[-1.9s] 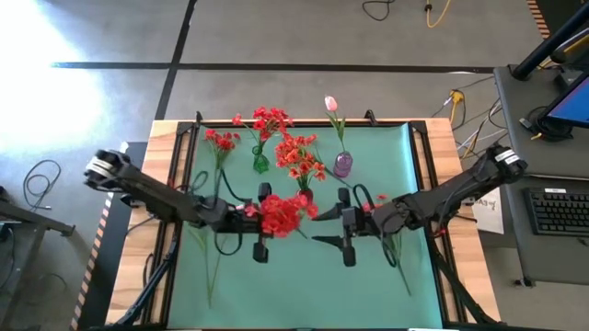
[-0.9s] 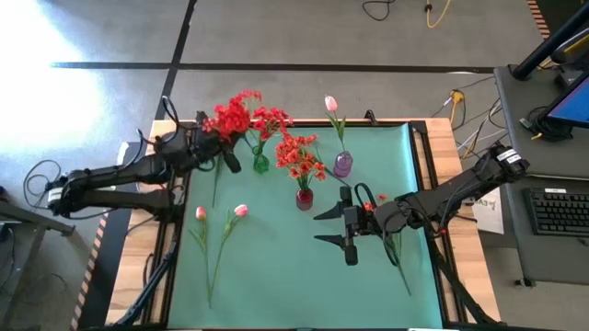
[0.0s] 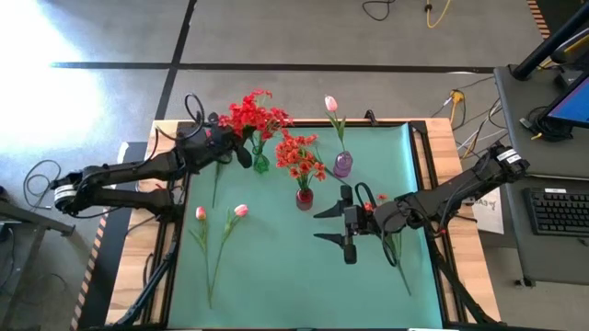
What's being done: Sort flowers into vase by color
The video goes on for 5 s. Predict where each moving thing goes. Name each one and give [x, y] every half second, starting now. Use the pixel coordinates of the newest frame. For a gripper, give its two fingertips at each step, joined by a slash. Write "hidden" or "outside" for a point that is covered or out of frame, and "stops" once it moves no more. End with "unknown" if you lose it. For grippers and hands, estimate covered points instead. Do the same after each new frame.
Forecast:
red flower bunch: [247, 121] [250, 125] [251, 129] [248, 138] [245, 142] stops
robot's left gripper: [254, 126]/[255, 126] [256, 128]/[257, 128] [252, 128]/[257, 135] [247, 134]/[255, 145] [238, 136]/[247, 149] [228, 133]/[238, 146] [210, 154]/[216, 165] [230, 188]/[231, 202] [252, 225]/[253, 245] [266, 238]/[268, 257] [267, 235]/[270, 254]
robot's right gripper: [315, 233]/[315, 217] [315, 233]/[315, 217] [315, 233]/[315, 217] [315, 233]/[315, 217] [315, 233]/[315, 217] [315, 233]/[315, 218] [337, 242]/[337, 228] [367, 240]/[374, 229] [378, 242]/[389, 230] [391, 242]/[404, 232] [388, 246]/[402, 236]

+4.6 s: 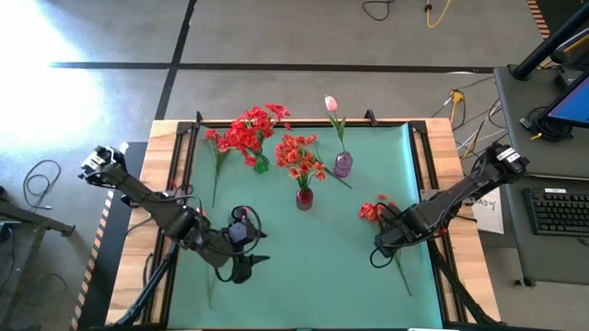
orange flower bunch: [386, 233] [381, 233] [375, 231] [370, 229] [363, 231] [349, 212] [338, 194] [328, 177] [318, 168] [311, 165] [305, 169]
robot's left gripper: [267, 237]/[269, 257] [267, 235]/[270, 254] [268, 233]/[270, 252] [268, 231]/[271, 250] [267, 229]/[271, 248] stops
robot's right gripper: [392, 243]/[406, 232] [386, 247]/[400, 237] [374, 242]/[385, 233] [371, 243]/[379, 235] [371, 240]/[371, 240] [355, 225]/[355, 225] [336, 220]/[336, 220] [315, 182]/[315, 182] [311, 171]/[311, 171] [309, 174]/[309, 173] [307, 177]/[307, 177]

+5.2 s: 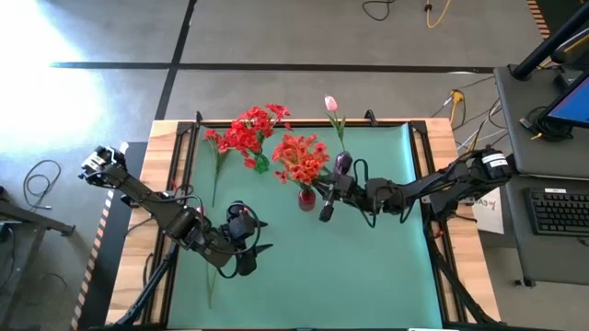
orange flower bunch: [303, 171] [299, 177] [300, 183] [301, 188] [302, 189] [303, 190] [304, 190] [304, 190] [303, 189] [301, 182] [301, 178]
robot's right gripper: [307, 178]/[307, 177] [305, 184]/[309, 174] [308, 190]/[313, 175] [312, 186]/[314, 179] [313, 179]/[313, 179] [314, 181]/[314, 181] [312, 186]/[315, 179] [307, 197]/[312, 180] [304, 192]/[308, 181] [306, 186]/[306, 186] [307, 187]/[307, 186]

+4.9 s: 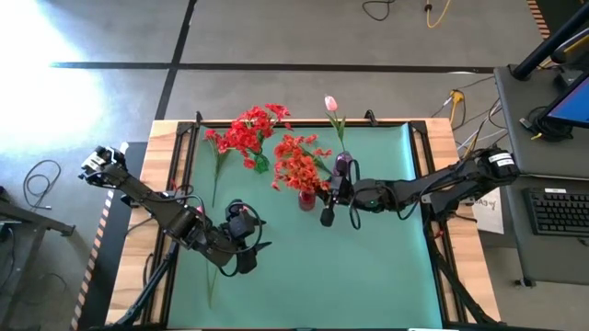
orange flower bunch: [301, 178] [302, 179] [303, 180] [305, 180] [310, 182] stops
pink tulip: [226, 241] [226, 241] [226, 241] [226, 241] [226, 241] [226, 241] [226, 241] [226, 241] [229, 241] [236, 242] [243, 242]
robot's left gripper: [266, 224]/[271, 242] [266, 224]/[271, 242] [266, 224]/[271, 242] [266, 224]/[271, 242] [265, 224]/[271, 242] [261, 222]/[267, 239] [241, 234]/[251, 246] [231, 229]/[242, 239] [221, 230]/[231, 237] [230, 235]/[230, 236] [239, 235]/[239, 235]
robot's right gripper: [307, 186]/[307, 186] [308, 188]/[308, 188] [309, 189]/[309, 189] [309, 190]/[310, 189] [310, 193]/[313, 182] [313, 196]/[318, 181] [324, 199]/[328, 182] [328, 197]/[332, 180] [328, 200]/[332, 183] [330, 200]/[334, 184] [342, 202]/[346, 188]

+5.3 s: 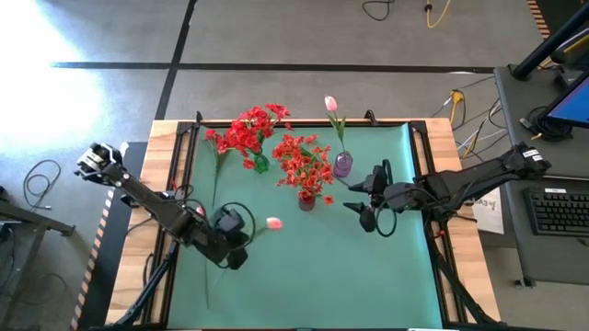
pink tulip: [248, 243] [276, 239] [294, 237] [297, 238] [304, 234] [327, 209] [351, 184] [359, 131] [352, 120] stops
robot's left gripper: [250, 239]/[250, 239] [280, 243]/[280, 243] [294, 238]/[294, 238] [297, 240]/[297, 240] [297, 240]/[297, 243] [292, 235]/[292, 250] [273, 230]/[275, 242] [270, 225]/[273, 236] stops
robot's right gripper: [344, 203]/[349, 190] [328, 236]/[329, 221] [298, 250]/[297, 234] [289, 247]/[289, 236] [290, 241]/[290, 241] [311, 233]/[311, 233] [347, 190]/[347, 190] [353, 134]/[353, 134] [351, 123]/[351, 123] [348, 124]/[349, 123] [350, 128]/[358, 123]

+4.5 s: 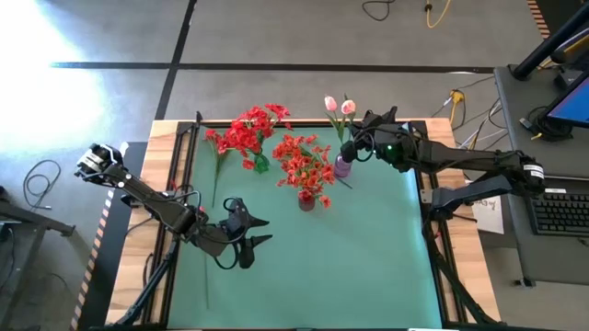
pink tulip: [347, 120] [348, 121] [364, 131] stops
robot's left gripper: [269, 224]/[272, 235] [269, 224]/[272, 235] [263, 229]/[266, 238] [248, 224]/[253, 233] [238, 223]/[244, 230] [223, 246]/[231, 252] [219, 252]/[227, 257] [218, 253]/[227, 258] [225, 233]/[233, 239] [217, 200]/[225, 205] [219, 183]/[227, 187]
robot's right gripper: [348, 124]/[349, 123] [350, 128]/[358, 123] [354, 143]/[364, 136] [353, 147]/[363, 140] [352, 157]/[360, 149] [351, 184]/[356, 175] [359, 212]/[363, 202] [361, 234]/[366, 222] [358, 233]/[364, 216] [353, 221]/[360, 204] [353, 220]/[360, 204]

